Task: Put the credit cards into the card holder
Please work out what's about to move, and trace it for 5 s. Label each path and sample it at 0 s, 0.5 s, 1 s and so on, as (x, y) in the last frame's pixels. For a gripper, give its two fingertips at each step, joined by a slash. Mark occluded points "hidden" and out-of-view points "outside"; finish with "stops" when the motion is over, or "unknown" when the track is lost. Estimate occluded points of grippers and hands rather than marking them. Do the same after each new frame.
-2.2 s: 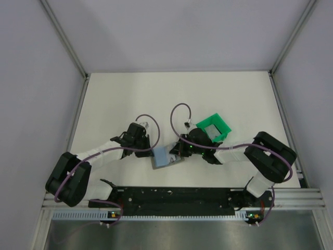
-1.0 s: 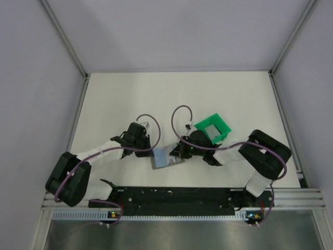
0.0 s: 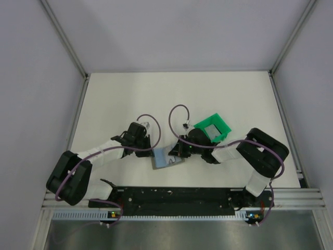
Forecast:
silver credit card: (171, 156) (172, 155) (171, 155) (172, 156) (171, 157) (169, 157) (166, 158) (165, 158) stops
robot's right gripper: (169, 153)/(169, 153) (171, 153)/(171, 153) (170, 154)/(170, 154) (168, 155)/(169, 155) (171, 153)/(175, 153) (168, 155)/(172, 155) (166, 157)/(170, 157) (166, 155)/(170, 155) (166, 156)/(169, 156) (163, 157)/(167, 157) (163, 157)/(166, 157)

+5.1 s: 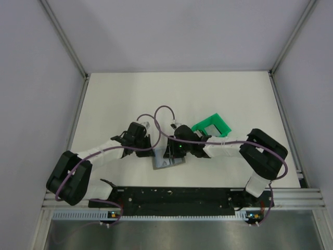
robot's left gripper: (154, 155)/(154, 155) (154, 155)/(154, 155) (153, 156)/(154, 156) (149, 154)/(154, 153) (146, 152)/(151, 151) (147, 151)/(152, 151) (147, 152)/(153, 151) (147, 152)/(153, 151) (148, 151)/(154, 151) (151, 149)/(157, 148) (160, 146)/(167, 146)
robot's right gripper: (164, 157)/(168, 156) (168, 148)/(173, 147) (177, 137)/(184, 136) (193, 130)/(200, 130) (200, 134)/(204, 134) (200, 133)/(203, 133) (201, 134)/(204, 134) (204, 133)/(207, 132) (206, 132)/(210, 131) (211, 134)/(215, 134) (211, 140)/(217, 140)

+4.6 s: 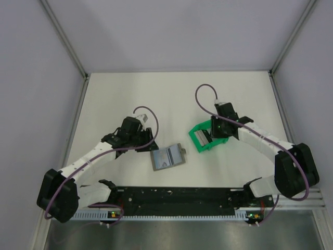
green plastic bin: (211, 134) (212, 136) (213, 137) (213, 137) (216, 137) (217, 137) (219, 137) (220, 137) (221, 137) (221, 137) (218, 138)
black credit card: (207, 136) (209, 137) (210, 138) (210, 138) (213, 138) (214, 137) (215, 137) (217, 137) (218, 137) (219, 138) (215, 139)
robot's left gripper: (151, 149)/(158, 148) (163, 145)/(170, 145) (179, 142)/(187, 143) (185, 142)/(192, 142) (188, 144)/(195, 144) (193, 141)/(200, 141) (197, 143)/(202, 142) (201, 141)/(201, 141) (198, 145)/(202, 144) (202, 142)/(208, 140) (202, 145)/(206, 143)
robot's right gripper: (211, 136)/(215, 136) (210, 140)/(217, 140) (205, 134)/(212, 135) (204, 135)/(212, 136) (207, 135)/(211, 135) (211, 134)/(213, 134) (210, 133)/(215, 133) (210, 134)/(215, 134) (211, 135)/(217, 135) (211, 136)/(218, 137) (207, 137)/(215, 138)

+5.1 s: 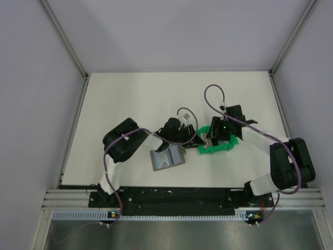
green plastic bin: (217, 139) (215, 141) (213, 143) (213, 143) (212, 142) stops
robot's left gripper: (202, 145)/(205, 143) (199, 148)/(202, 146) (198, 149)/(201, 147) (197, 149)/(200, 147) (196, 148)/(199, 147) (194, 148)/(198, 147) stops
robot's right gripper: (207, 137)/(215, 139) (206, 139)/(214, 140) (203, 141)/(211, 142) (207, 140)/(211, 140) (208, 139)/(211, 139) (209, 138)/(211, 138) (207, 139)/(208, 139) (210, 138)/(210, 138) (216, 139)/(217, 139) (215, 141)/(216, 141) (215, 141)/(216, 141)

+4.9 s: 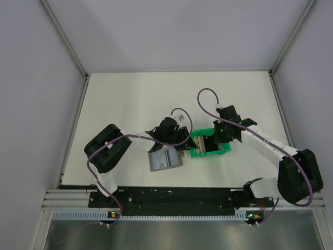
black credit card: (211, 143) (211, 143) (211, 143) (210, 139) (207, 136) (197, 140) (191, 158) (193, 162) (193, 161) (193, 161) (191, 157)
robot's left gripper: (193, 148)/(197, 146) (193, 148)/(197, 146) (193, 148)/(197, 146) (189, 147)/(198, 144) (185, 135)/(195, 134) (150, 131)/(165, 126) (134, 142)/(149, 135) (136, 145)/(150, 138) (138, 146)/(152, 139) stops
robot's right gripper: (215, 141)/(216, 141) (214, 142)/(216, 142) (215, 143)/(215, 143) (214, 140)/(214, 140) (210, 135)/(210, 135) (196, 140)/(196, 140) (191, 160)/(191, 160) (194, 163)/(194, 163) (192, 161)/(193, 161) stops

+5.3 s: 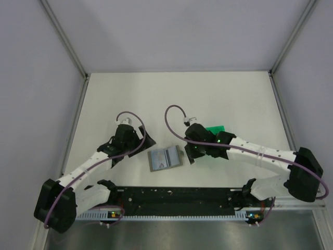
black credit card: (189, 155) (176, 152) (173, 154) (174, 156) (174, 156) (174, 156) (174, 156) hidden hidden hidden hidden
robot's left gripper: (141, 150)/(154, 142) (142, 156)/(153, 150) (146, 158)/(149, 156) (146, 160)/(149, 158) (149, 157)/(152, 155) (153, 154)/(153, 154) stops
robot's right gripper: (189, 153)/(189, 153) (173, 151)/(173, 151) (170, 153)/(170, 153) (174, 155)/(174, 155) (173, 154)/(173, 154) (173, 154)/(173, 154) (173, 154)/(173, 154) (168, 145)/(168, 145) (157, 147)/(157, 147) (155, 148)/(155, 148) (155, 150)/(155, 150)

